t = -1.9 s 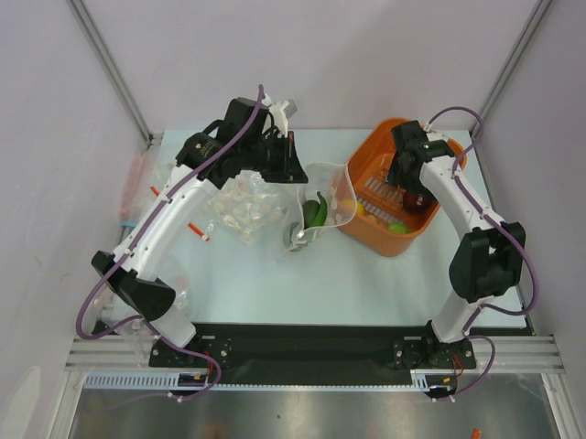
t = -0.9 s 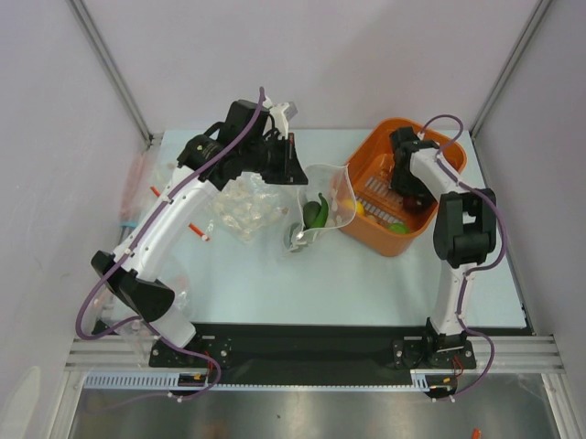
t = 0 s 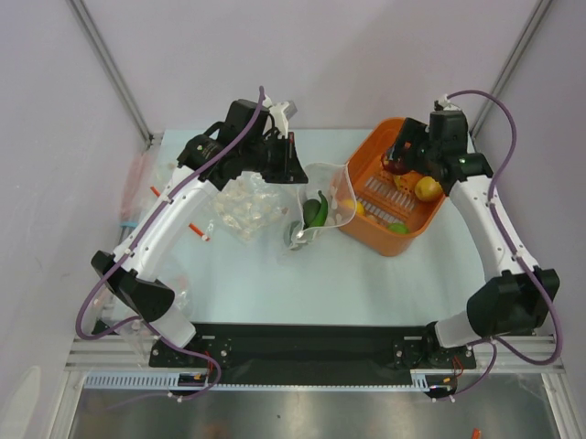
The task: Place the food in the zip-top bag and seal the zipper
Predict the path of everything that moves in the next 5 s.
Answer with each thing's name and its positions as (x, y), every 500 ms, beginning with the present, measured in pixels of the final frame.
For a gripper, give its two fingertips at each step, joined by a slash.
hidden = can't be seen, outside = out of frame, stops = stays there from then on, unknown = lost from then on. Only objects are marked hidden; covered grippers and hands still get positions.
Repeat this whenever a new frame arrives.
clear polka-dot zip-top bag: (319, 205) (319, 205) (319, 202) (316, 202) (310, 206) (303, 203) (299, 201) (301, 201) (304, 203) stops
red apple: (396, 161) (368, 150) (343, 165) (321, 195) (305, 217) (293, 212) (289, 211) (291, 212) (294, 213) stops
yellow banana bunch: (412, 174) (412, 174) (412, 174) (412, 174) (412, 174) (412, 174) (412, 174) (412, 174) (412, 173) (409, 170) (391, 152)
large pale yellow pear: (428, 188) (428, 188) hidden hidden (428, 188) (428, 188) (428, 188) (428, 188) (427, 189) (425, 191) (421, 199)
green chili pepper: (320, 211) (320, 211) (320, 211) (319, 211) (318, 213) (308, 208) (303, 207) (306, 208) (309, 209) stops
dark green avocado: (310, 212) (310, 212) (310, 210) (309, 209) (306, 212) (295, 206) (291, 204) (293, 205) (296, 206) stops
robot's left gripper: (306, 180)/(306, 180) (307, 180)/(307, 180) (309, 175)/(309, 175) (308, 173)/(308, 173) (298, 177)/(298, 177) (287, 174)/(287, 174) stops
robot's right gripper: (390, 153)/(416, 163) (368, 143)/(389, 144) (330, 174)/(345, 168) (322, 183)/(342, 176) (347, 159)/(374, 162) (378, 155)/(404, 167) (387, 161)/(412, 172) (387, 172)/(410, 178) (386, 178)/(405, 181) (396, 179)/(396, 179) (385, 163)/(386, 163)

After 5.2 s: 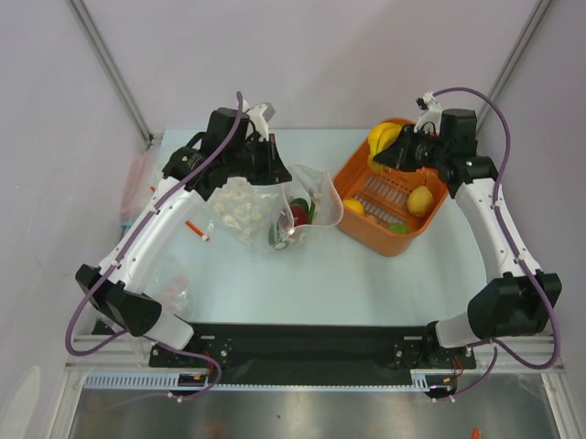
clear polka-dot zip-top bag: (305, 206) (310, 207) (315, 207) (319, 204) (320, 199) (321, 193) (317, 187) (315, 196) (316, 203) (316, 204) (313, 208)
red apple: (296, 216) (302, 218) (311, 215) (313, 214) (313, 209) (313, 203) (308, 194) (309, 209) (311, 218) (309, 218) (307, 224)
yellow banana bunch: (385, 146) (350, 147) (327, 160) (322, 174) (327, 174) (330, 176) (327, 179) (322, 182) (317, 187) (313, 192) (307, 197)
green chili pepper: (310, 211) (316, 214) hidden hidden hidden hidden hidden (322, 241) (319, 237) (318, 238) hidden
dark green avocado: (298, 210) (304, 213) (302, 223) (299, 232) (300, 230) (299, 225) (289, 214) (295, 231) (302, 242) (301, 241) (299, 246)
robot's left gripper: (290, 177)/(290, 177) (296, 178)/(296, 178) (303, 172)/(303, 172) (312, 163)/(312, 163) (312, 155)/(312, 155) (310, 154)/(310, 154) (310, 153)/(310, 153) (310, 156)/(310, 156) (309, 160)/(309, 160) (306, 164)/(306, 164) (301, 170)/(301, 170)
robot's right gripper: (377, 158)/(377, 158) (343, 162)/(343, 162) (334, 180)/(333, 180) (333, 194)/(333, 193) (339, 200)/(339, 199) (338, 193)/(338, 193) (336, 193)/(336, 193) (332, 194)/(331, 192) (330, 183)/(339, 179) (335, 186)/(349, 184) (350, 190)/(370, 191)

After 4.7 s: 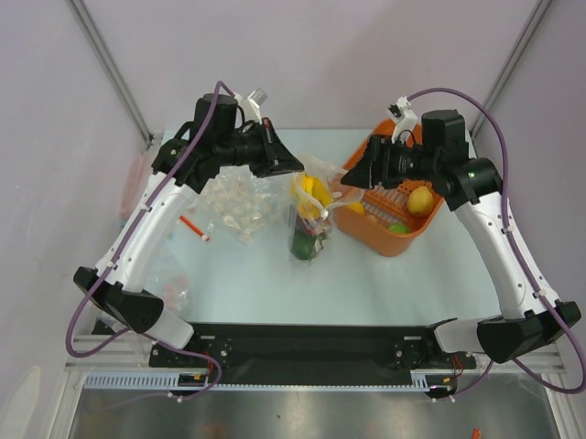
clear polka-dot zip-top bag: (316, 206) (310, 209) (312, 216) (301, 222) (296, 227) (302, 225) stops
red apple: (309, 222) (304, 226) (316, 229) (301, 230) stops
yellow banana bunch: (311, 195) (303, 198) (309, 206) (296, 213) (294, 220) stops
large pale yellow pear: (419, 201) (419, 201) hidden hidden hidden (419, 201) (418, 201) (412, 199) (397, 191) (332, 166) (309, 196)
dark green avocado: (303, 244) (296, 247) (309, 251) (299, 257) (293, 255) stops
robot's left gripper: (303, 167)/(303, 167) (301, 170)/(301, 170) (295, 184)/(295, 184) (278, 185)/(278, 185) (279, 210)/(279, 210) (282, 199)/(282, 199) stops
robot's right gripper: (343, 180)/(358, 179) (346, 199)/(364, 201) (335, 198)/(335, 198) (314, 196)/(314, 196) (313, 208)/(327, 208) (370, 169)/(396, 175) (400, 184)/(432, 188) (404, 199)/(432, 200) (394, 188)/(417, 192) (321, 165)/(342, 161) (297, 202)/(317, 195)

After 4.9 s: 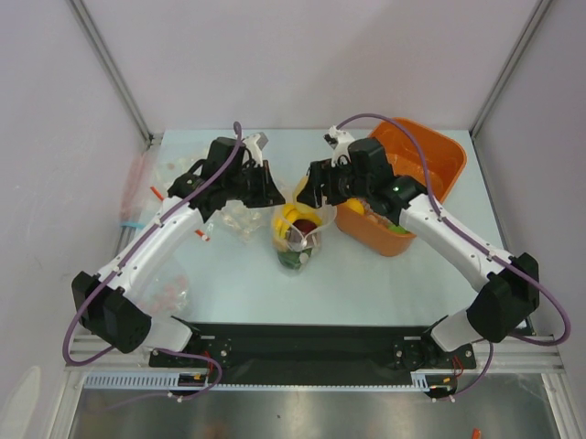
large pale yellow pear: (309, 194) (309, 213) (308, 217) stops
orange plastic basket: (398, 187) (398, 187) (398, 187) (398, 187) (397, 196) (410, 195) (403, 186) (396, 204) (400, 186) stops
small bright yellow fruit: (352, 209) (352, 209) (352, 209) (352, 209) (355, 221) (374, 247) (370, 238) (364, 248) (362, 215) (363, 209) (363, 209)
round green lime: (397, 231) (397, 231) (397, 231) (397, 231) (398, 239) (418, 257) (411, 245) (401, 256) (394, 227) (395, 215) (396, 216)
beige garlic bulb: (371, 220) (371, 220) (371, 220) (371, 220) (378, 229) (397, 242) (391, 230) (383, 245) (378, 215) (379, 198) hidden
robot's left gripper: (284, 201)/(284, 201) (278, 198)/(278, 198) (276, 198)/(276, 198) (275, 201)/(275, 201) stops
robot's right gripper: (299, 198)/(318, 192) (321, 188)/(351, 186) (408, 188)/(441, 204) (423, 208)/(451, 225) (438, 223)/(438, 224) (460, 225)/(461, 226) (457, 212)/(458, 212) (446, 222)/(447, 223) (438, 194)/(455, 203) (403, 161)/(426, 168) (322, 196)/(340, 198)

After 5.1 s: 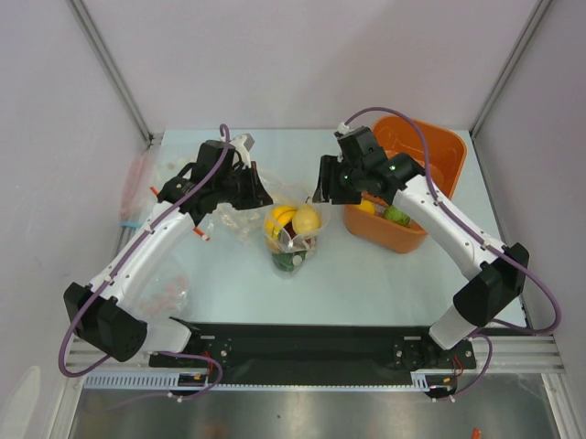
clear polka-dot zip-top bag: (296, 229) (291, 230) (301, 229) (318, 229) (320, 228) (320, 228) (320, 228) (318, 232) (313, 241) stops
red apple: (297, 236) (294, 237) (309, 236) (331, 237) (331, 235) (331, 235) (331, 235) (329, 242) (320, 255) stops
yellow banana bunch: (287, 222) (285, 222) (297, 221) (318, 222) (320, 219) (320, 219) (320, 220) (319, 225) (313, 236) stops
large pale yellow pear: (306, 219) (304, 220) (305, 228) (311, 236) (312, 234) (312, 234) (313, 234) (310, 239) (298, 250) stops
dark green avocado: (287, 259) (285, 259) (297, 260) (320, 262) (320, 261) (321, 261) (322, 261) (318, 266) (304, 279) stops
robot's left gripper: (271, 201)/(271, 201) (270, 201)/(270, 201) (290, 200)/(290, 200) (298, 205)/(315, 207) (287, 230)/(310, 240) (294, 246)/(316, 264) (303, 242)/(319, 254) (310, 244)/(311, 245) (292, 247)/(293, 248) (289, 255)/(290, 256) (287, 255)/(288, 257)
robot's right gripper: (315, 199)/(332, 201) (320, 206)/(320, 206) (318, 198)/(318, 198) (327, 199)/(327, 199) (337, 192)/(337, 192) (336, 192)/(336, 192) (338, 192)/(338, 192) (338, 194)/(339, 195) (318, 190)/(339, 190) (312, 195)/(332, 185) (317, 195)/(321, 193)

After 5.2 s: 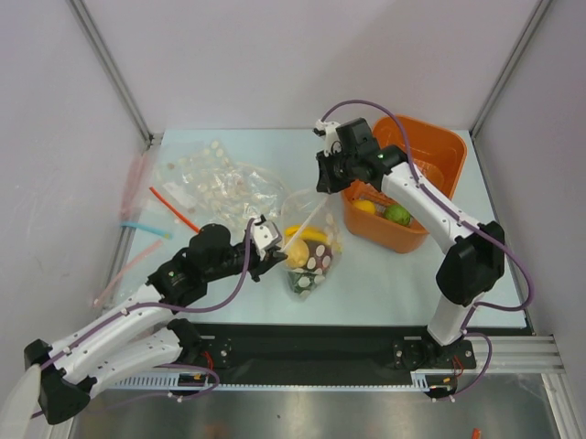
clear polka-dot zip-top bag: (311, 242) (305, 236) (309, 242) (309, 246) (309, 250) (309, 251) (308, 252) stops
large pale yellow pear: (295, 252) (288, 242) (289, 247) (290, 249) (290, 251) (290, 253) (288, 254) (289, 252) (292, 250) stops
dark green avocado: (303, 280) (289, 270) (291, 275) (292, 277) (292, 278) (292, 280) stops
robot's left gripper: (286, 253)/(287, 255) (282, 239)/(283, 240) (279, 239)/(280, 241) (282, 242)/(283, 244) (280, 244)/(281, 246) (280, 246)/(281, 248) (279, 247)/(279, 249) (276, 234)/(285, 253) (282, 235)/(288, 247) (286, 239)/(286, 239) (287, 240)/(287, 240)
robot's right gripper: (320, 188)/(320, 188) (338, 184)/(338, 184) (345, 196)/(368, 196) (322, 201)/(333, 180) (295, 236)/(288, 207) (288, 252)/(278, 228) (282, 241)/(282, 240) (290, 238)/(290, 238) (294, 230)/(294, 230) (297, 243)/(291, 223) (290, 247)/(284, 230)

